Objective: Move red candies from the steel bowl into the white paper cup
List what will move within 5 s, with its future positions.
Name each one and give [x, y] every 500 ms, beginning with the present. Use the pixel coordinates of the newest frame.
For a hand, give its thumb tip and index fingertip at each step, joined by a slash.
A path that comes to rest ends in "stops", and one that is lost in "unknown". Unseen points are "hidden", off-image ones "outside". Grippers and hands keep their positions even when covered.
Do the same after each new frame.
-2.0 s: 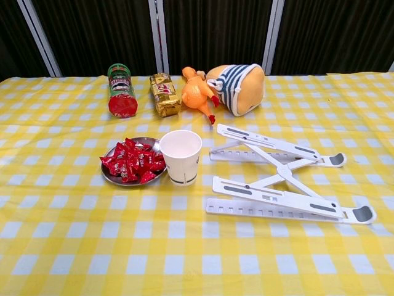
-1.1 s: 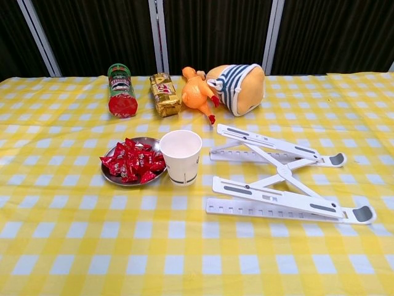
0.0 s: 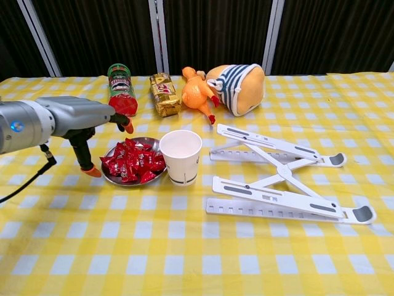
white paper cup: [181, 157] [181, 157] [181, 157] [181, 157] [181, 157] [181, 157] [181, 157] [181, 157] [181, 157] [181, 156] [183, 148]
red wrapped candy: [110, 163] [110, 163] [108, 165] [94, 172] [89, 175] stops
red wrapped candy: [131, 169] [131, 169] [132, 171] [136, 184] stops
red wrapped candy: [139, 156] [139, 156] [140, 157] [132, 154] [127, 136] [133, 104] [172, 109] [188, 127] [196, 130] [194, 133] [181, 146]
red wrapped candy: [128, 147] [128, 147] [126, 148] [121, 148] [115, 130] [119, 97] [158, 102] [174, 120] [181, 123] [183, 123] hidden
robot hand: [100, 176]/[131, 132] [120, 181]/[145, 143] [126, 178]/[145, 149] [125, 170]/[137, 151] [127, 150]/[130, 136] [134, 117]/[136, 107] [172, 123]/[176, 113] [187, 141]/[191, 129] [194, 144]/[199, 131] [197, 143]/[203, 131] [199, 140]/[207, 127]

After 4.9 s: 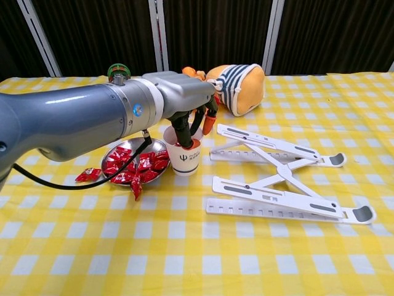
red wrapped candy: [136, 186] [136, 186] [136, 186] [136, 186] [136, 186] [135, 186] [132, 184] [141, 157] [163, 121] [184, 131] [187, 139]
robot hand: [199, 144]/[205, 133] [201, 123]/[214, 104] [119, 141]/[145, 108] [113, 166]/[145, 144] [118, 191]/[146, 177] [122, 191]/[141, 181] [126, 184]/[132, 176] [136, 159]/[140, 148] [158, 125]/[163, 115] [172, 131]/[178, 121] [137, 131]/[149, 111]

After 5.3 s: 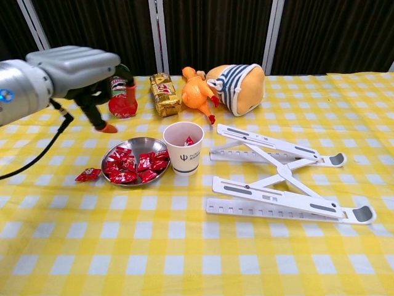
red wrapped candy: [89, 175] [89, 175] [91, 175] [90, 167] [101, 136] [144, 112] [177, 125] [180, 132] [175, 136] stops
robot hand: [117, 131]/[131, 105] [70, 167]/[83, 143] [83, 179]/[92, 161] [87, 174]/[91, 162] [99, 142]/[101, 131] [142, 117]/[144, 106] [175, 129]/[178, 117] [167, 127]/[172, 111] [138, 135]/[147, 113] [111, 162]/[122, 138] [110, 161]/[120, 139]

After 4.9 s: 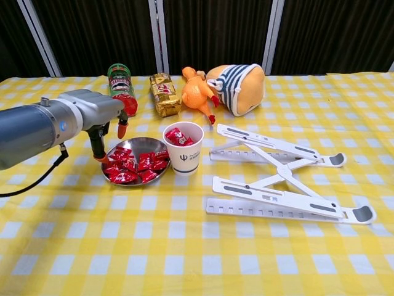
red wrapped candy: [122, 154] [123, 154] [125, 154] [131, 144] [154, 128] [181, 129] [192, 136] stops
red wrapped candy: [128, 163] [129, 163] [132, 163] [135, 163] [134, 162] [134, 162] [134, 162] [134, 162] [135, 161] stops
red wrapped candy: [124, 178] [124, 178] [124, 178] [125, 178] [125, 178] [125, 178] [125, 178] [125, 178] [128, 178] [134, 177] [136, 176]
robot hand: [110, 161]/[120, 138] [112, 162]/[121, 145] [119, 161]/[127, 150] [126, 150]/[133, 140] [151, 134]/[155, 123] [178, 137]/[182, 124] [163, 132]/[169, 113] [105, 150]/[114, 129] [115, 167]/[127, 145] [125, 172]/[140, 150] [128, 172]/[141, 151]

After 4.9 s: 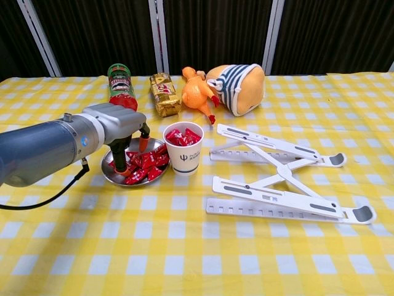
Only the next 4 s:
red wrapped candy: [135, 158] [134, 159] [135, 160] [133, 155] [138, 140] [162, 121] [182, 126] [183, 133] [183, 136]
robot hand: [129, 173]/[142, 152] [125, 171]/[137, 150] [131, 170]/[140, 154] [132, 163]/[138, 153] [138, 147]/[142, 138] [163, 128]/[166, 119] [182, 133]/[186, 124] [184, 138]/[190, 125] [188, 130]/[197, 113]

